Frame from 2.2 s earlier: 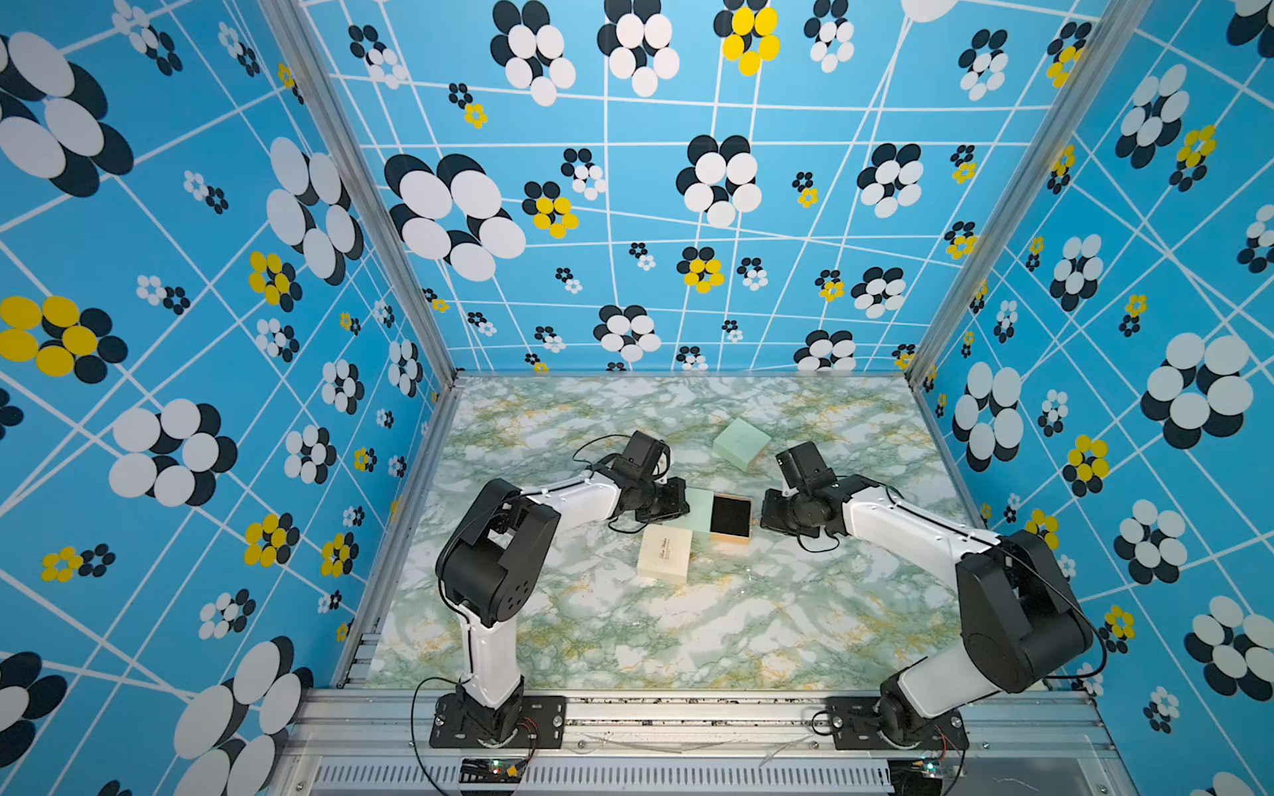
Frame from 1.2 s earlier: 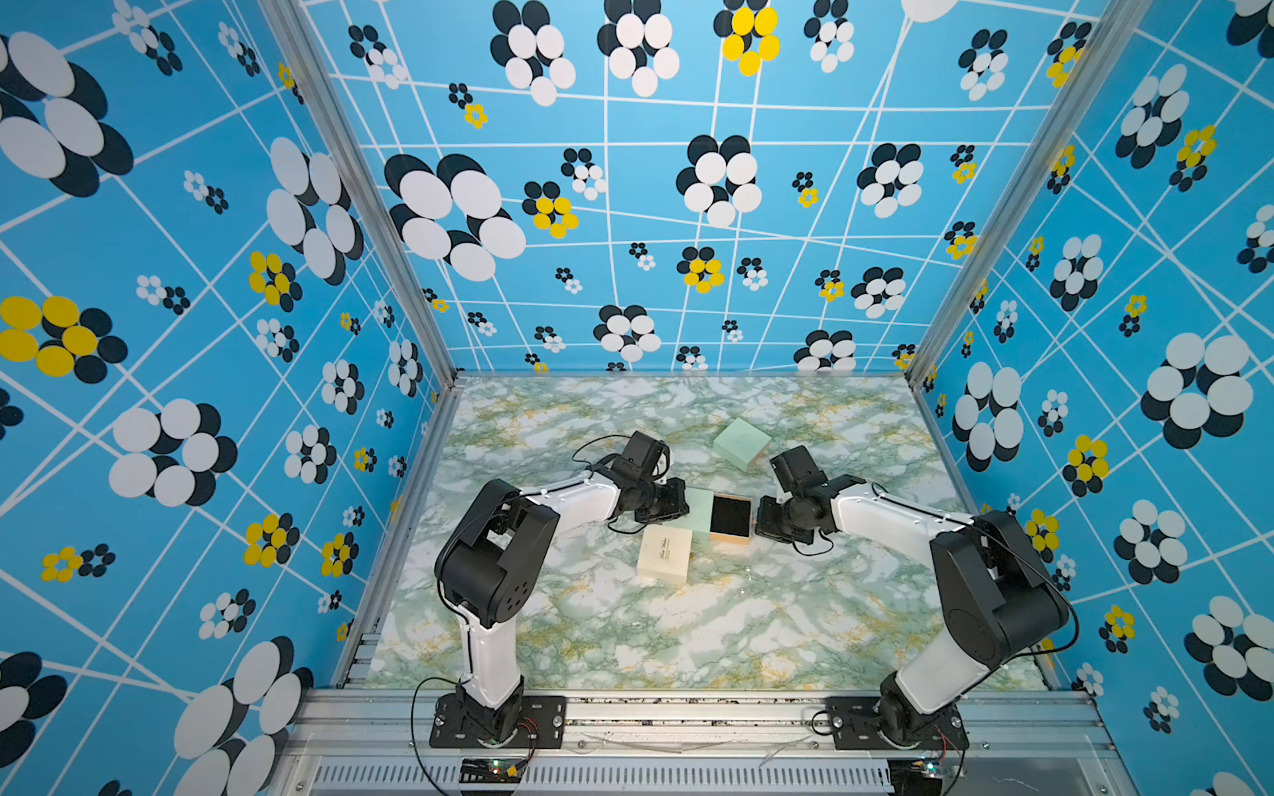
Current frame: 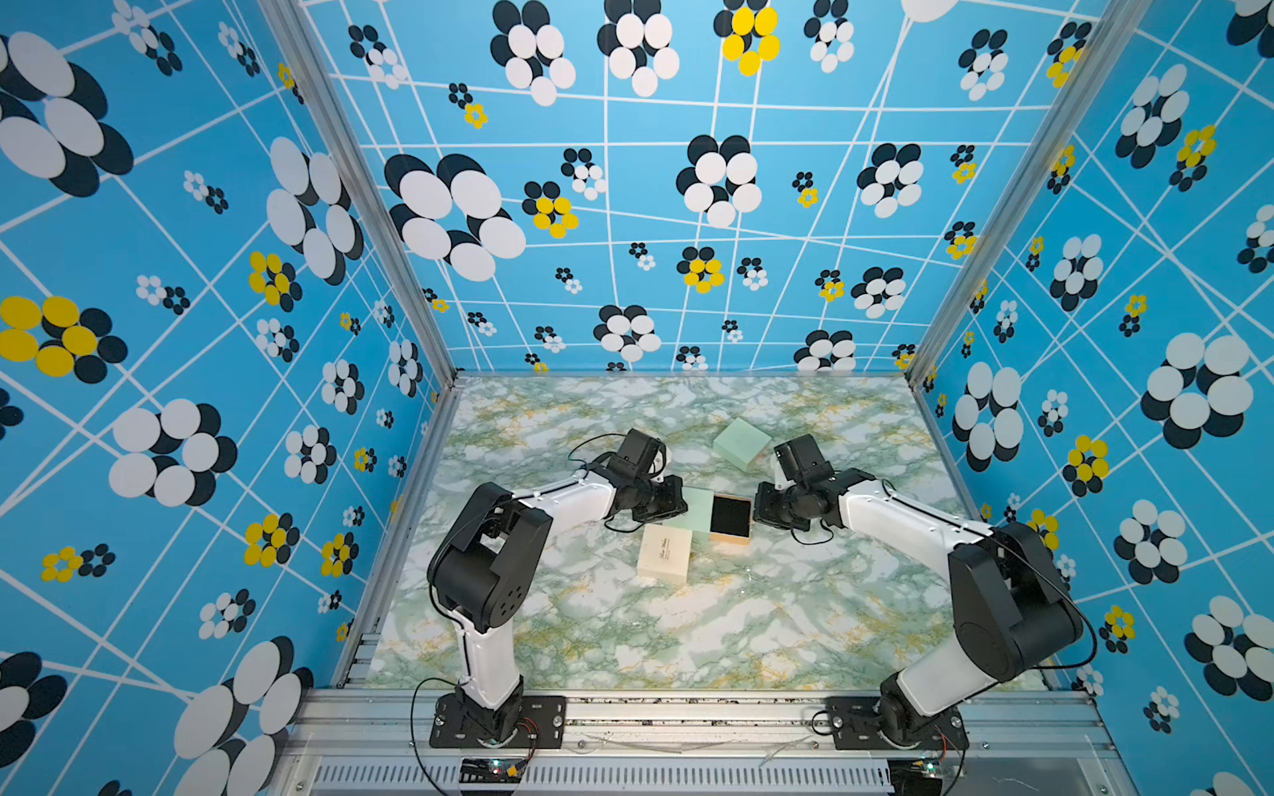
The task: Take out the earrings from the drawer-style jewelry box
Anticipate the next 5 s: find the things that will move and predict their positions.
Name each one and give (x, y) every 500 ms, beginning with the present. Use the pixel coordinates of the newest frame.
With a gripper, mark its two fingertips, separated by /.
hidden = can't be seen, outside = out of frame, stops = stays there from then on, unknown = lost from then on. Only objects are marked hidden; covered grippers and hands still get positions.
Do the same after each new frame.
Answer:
robot's left gripper: (687, 508)/(687, 508) (678, 487)/(678, 487) (662, 498)/(663, 498) stops
robot's right gripper: (755, 513)/(758, 514) (753, 510)/(755, 511) (720, 500)/(726, 502) (686, 485)/(697, 486) (680, 493)/(693, 493) stops

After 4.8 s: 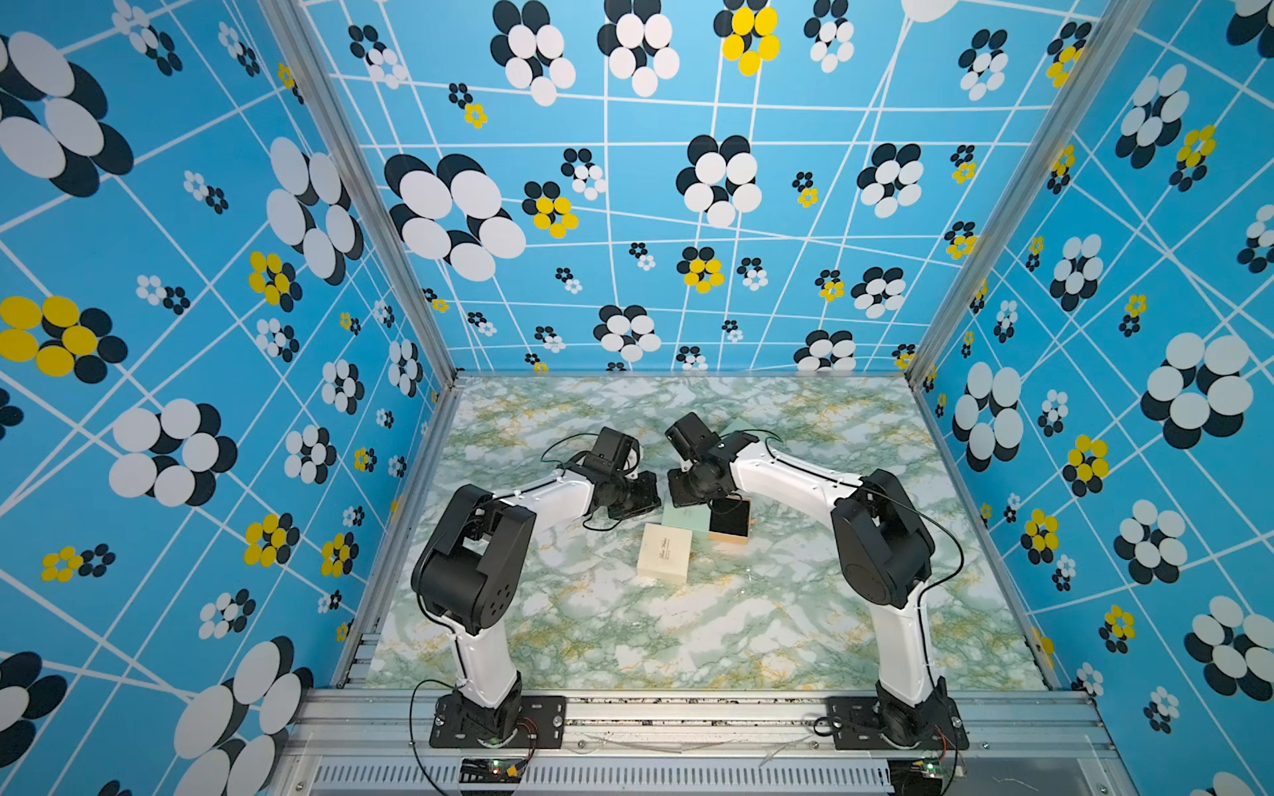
robot's right gripper: (683, 496)/(684, 496) (683, 495)/(684, 495) (690, 494)/(691, 494) (753, 508)/(755, 508) (787, 538)/(789, 538) (784, 541)/(785, 541) (780, 541)/(789, 542) (779, 537)/(799, 541) (780, 534)/(800, 538) (770, 527)/(790, 529) (763, 524)/(781, 526)

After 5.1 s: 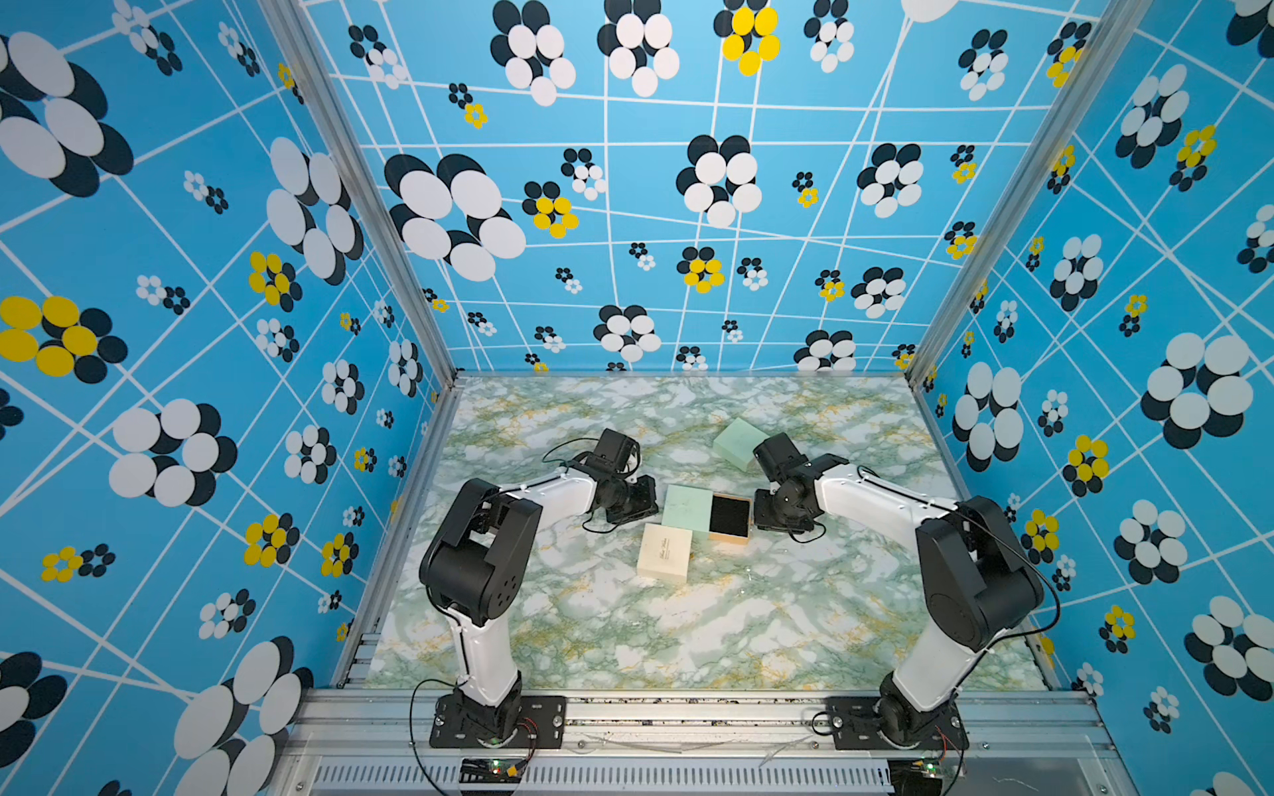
mint green drawer jewelry box: (707, 513) (703, 513) (699, 512) (691, 510) (685, 509) (672, 515) stops
robot's left gripper: (657, 510)/(657, 510) (660, 503)/(661, 503) (663, 506)/(663, 506) (665, 509)/(665, 509) (664, 508)/(664, 508) (650, 515)/(650, 515) (637, 520)/(637, 519) (636, 490)/(638, 489) (662, 475)/(665, 474) stops
robot's right gripper: (761, 523)/(779, 525) (753, 519)/(768, 520) (740, 516)/(754, 517) (723, 514)/(737, 514) (713, 517)/(726, 517) (698, 523)/(710, 523) (692, 524)/(705, 523) (744, 464)/(758, 467) (751, 452)/(762, 459) (759, 398)/(770, 405) (748, 411)/(757, 418)

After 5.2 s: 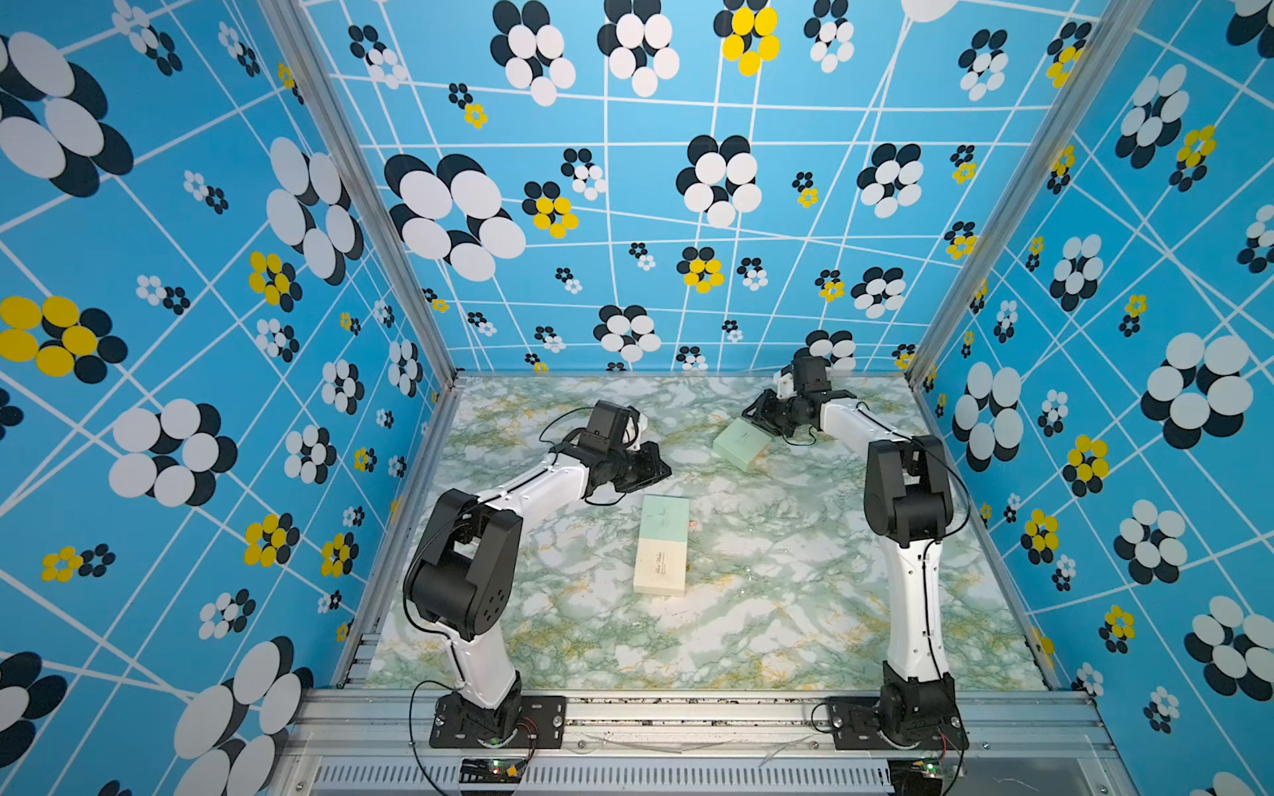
mint green drawer jewelry box: (741, 446) (730, 455) (709, 474) (701, 487) stops
robot's left gripper: (669, 472)/(671, 472) (668, 478)/(670, 477) (665, 487)/(667, 487) (666, 492)/(668, 491) (685, 474)/(687, 473) (680, 467)/(682, 467) (670, 466)/(673, 465) (679, 476)/(681, 476) (673, 481)/(675, 481) (684, 467)/(686, 467) (704, 484)/(706, 484)
robot's right gripper: (744, 413)/(753, 420) (740, 425)/(748, 431) (705, 449)/(713, 451) (700, 464)/(708, 465) (732, 446)/(743, 449) (726, 490)/(735, 497) (717, 485)/(726, 492) (712, 471)/(721, 478) (730, 477)/(740, 483) (736, 499)/(745, 505) (731, 497)/(738, 503)

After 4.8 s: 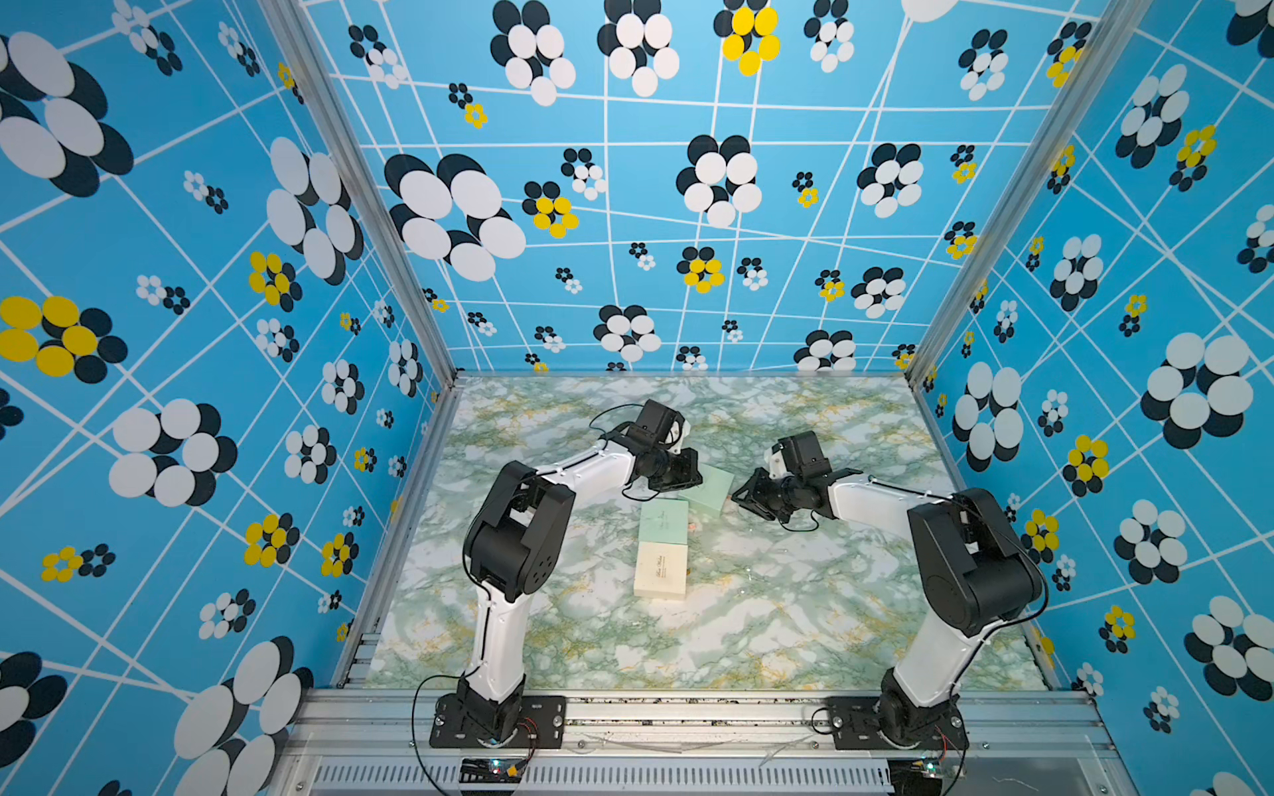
robot's right gripper: (733, 498)/(740, 503) (729, 499)/(735, 504) (728, 497)/(733, 500) (729, 497)/(732, 499) (730, 497)/(730, 497) (737, 503)/(737, 503) (752, 507)/(753, 508) (756, 510)/(762, 512) (753, 485)/(764, 486) (749, 492)/(755, 488) (742, 494)/(748, 490)

